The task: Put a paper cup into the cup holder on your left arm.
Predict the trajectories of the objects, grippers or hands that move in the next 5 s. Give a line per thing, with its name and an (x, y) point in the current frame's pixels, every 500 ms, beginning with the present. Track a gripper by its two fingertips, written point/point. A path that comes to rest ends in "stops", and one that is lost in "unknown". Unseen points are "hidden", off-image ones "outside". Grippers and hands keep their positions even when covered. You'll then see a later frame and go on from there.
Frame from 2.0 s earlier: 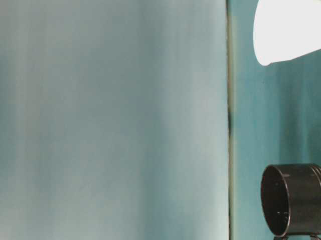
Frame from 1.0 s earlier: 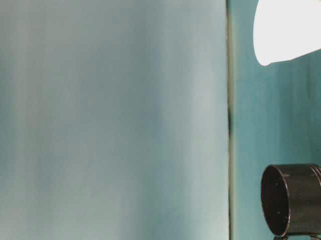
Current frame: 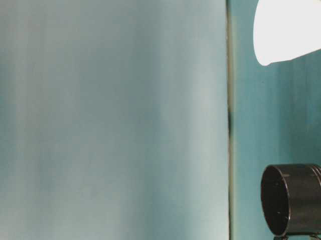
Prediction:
black cup holder with handle: (294, 202) (294, 201) (294, 200) (294, 198) (290, 167) (285, 135) (284, 109) (293, 109) (291, 110) (294, 110) (294, 110)
left gripper: outside outside outside (299, 236)/(288, 234) (292, 204)/(282, 201) (285, 171)/(276, 169) (285, 145)/(275, 143) (301, 146)/(289, 143) (296, 145)/(285, 143) (301, 146)/(290, 144) (306, 147)/(291, 145)

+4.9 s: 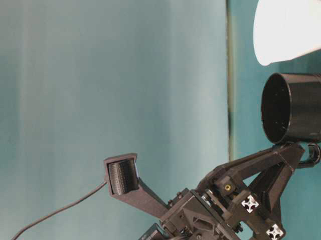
white paper cup: (288, 29) (288, 29) (288, 29) (288, 29) (288, 29) (288, 29) (288, 29) (288, 29) (286, 29) (219, 39) (197, 88)
left gripper: (302, 146)/(291, 144) (317, 148)/(290, 148) (318, 149)/(287, 149) (316, 160)/(287, 157) (303, 160)/(281, 157) (306, 186)/(284, 180) (309, 212)/(287, 204) (312, 238)/(289, 229) (313, 239)/(290, 230) (316, 239)/(294, 231) (319, 239)/(297, 233)
right gripper: outside outside outside outside (209, 2)/(206, 0) (235, 10)/(231, 7) (263, 19)/(257, 15) (290, 28)/(283, 22) (285, 35)/(283, 33) (201, 39)/(199, 35) (172, 85)/(173, 80)

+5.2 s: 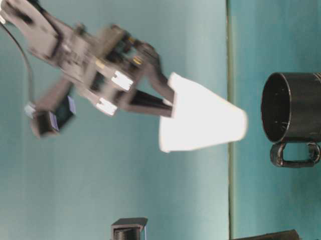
black cup holder with handle: (294, 110) (293, 110) (294, 109) (294, 107) (294, 106) (292, 100) (288, 92) stops
white paper cup: (199, 116) (240, 115) (251, 110) (262, 105) (268, 103) (264, 96) (261, 88) stops
left gripper: (320, 239)/(297, 233) (320, 239)/(299, 236) (320, 239)/(299, 235) (320, 239)/(298, 234) (318, 238)/(297, 232) (317, 236)/(297, 230) (320, 237)/(299, 231) (320, 236)/(299, 230) (318, 233)/(297, 227) stops
right gripper: (174, 112)/(177, 107) (224, 112)/(222, 108) (238, 108)/(236, 105) (251, 105)/(250, 102) (260, 103)/(258, 98) (247, 98)/(243, 85) (222, 76)/(218, 62) (210, 42)/(211, 33) (201, 14)/(204, 9) (201, 4)/(204, 0) (207, 0)/(209, 0)

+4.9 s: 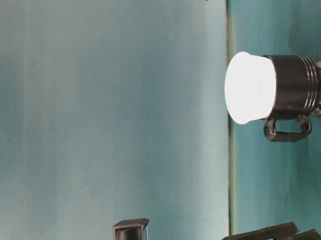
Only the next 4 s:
left gripper: (318, 232)/(296, 226) (320, 239)/(302, 233) (320, 239)/(303, 234) stops
right gripper: (207, 0)/(209, 0) outside outside (219, 0)/(220, 0) (219, 0)/(220, 0) outside outside outside outside

